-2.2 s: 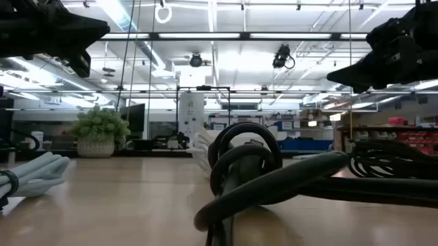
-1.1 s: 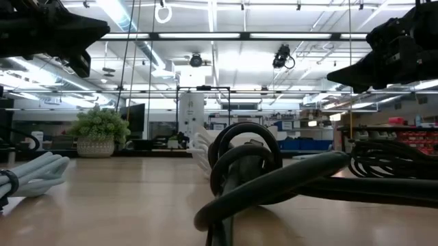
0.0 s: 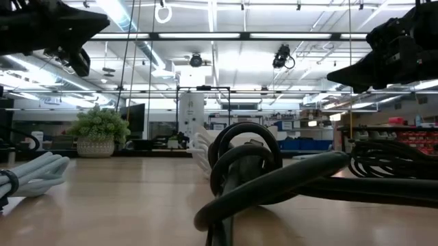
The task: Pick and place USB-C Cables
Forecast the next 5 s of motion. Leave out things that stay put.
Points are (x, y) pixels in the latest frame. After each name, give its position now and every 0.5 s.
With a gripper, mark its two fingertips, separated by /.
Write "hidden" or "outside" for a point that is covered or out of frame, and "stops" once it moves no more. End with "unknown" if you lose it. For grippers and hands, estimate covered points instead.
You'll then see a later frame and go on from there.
robot's left gripper: (111, 24)/(109, 20) (114, 37)/(114, 33) (130, 23)/(130, 19) (170, 44)/(171, 36) (191, 83)/(197, 68) (195, 92)/(202, 77) (214, 83)/(222, 70) (212, 87)/(221, 74) (210, 91)/(220, 77) (212, 92)/(222, 79) (211, 126)/(234, 103)

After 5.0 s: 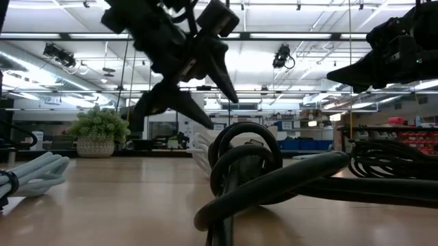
white coiled cable: (209, 155) (209, 155) (209, 155) (209, 155) (208, 155) (211, 147) (228, 108) (243, 69) (249, 28) (251, 15) (250, 20)
robot's left gripper: (211, 126)/(234, 103) (213, 110)/(230, 103) (214, 125)/(237, 120) (201, 146)/(239, 141) (200, 165)/(233, 164) (205, 169)/(223, 168) (224, 144)/(228, 143) (250, 73)/(252, 72) (257, 35)/(259, 34) outside outside

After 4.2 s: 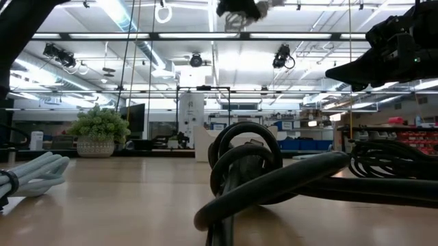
white coiled cable: (252, 12) (251, 17) (250, 22) (247, 39) (242, 73) (237, 107) (236, 120) (232, 129) (228, 134) hidden hidden
robot's left gripper: (258, 17)/(259, 16) outside (255, 2)/outside (253, 57)/(254, 55) (238, 103)/(238, 103) (237, 111)/(237, 112) (238, 123)/(239, 125) (232, 133)/(232, 134) (227, 138)/(228, 140) (228, 138)/(229, 141) (238, 127)/(240, 132)

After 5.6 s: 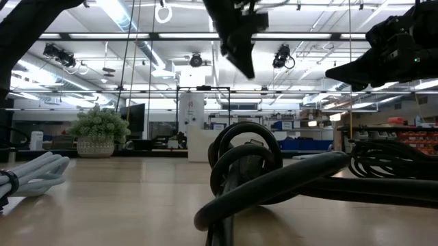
robot's left gripper: (252, 76)/(254, 76) (255, 34)/(258, 28) outside outside outside outside outside outside/(32, 146) outside/(17, 189) outside outside

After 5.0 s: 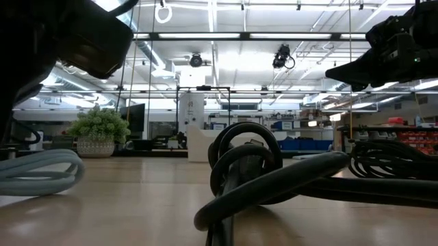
white coiled cable with black tie: (15, 176) (34, 123) (83, 40) hidden hidden hidden (233, 13) (238, 52) (229, 80) (217, 102) (204, 124)
robot's left gripper: outside outside (93, 44)/(93, 38) outside outside outside (238, 2)/outside (243, 52)/(244, 50) (242, 94)/(244, 93) (229, 128)/(230, 128) (215, 140)/(215, 140)

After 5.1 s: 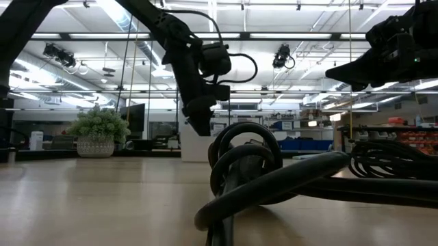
robot's left gripper: (210, 144)/(210, 144) (211, 148)/(211, 148) (210, 148)/(210, 149) (210, 148)/(211, 149) (214, 142)/(216, 143) (241, 96)/(244, 95) (249, 60)/(252, 57) (261, 24)/(261, 13) outside outside (285, 21)/outside

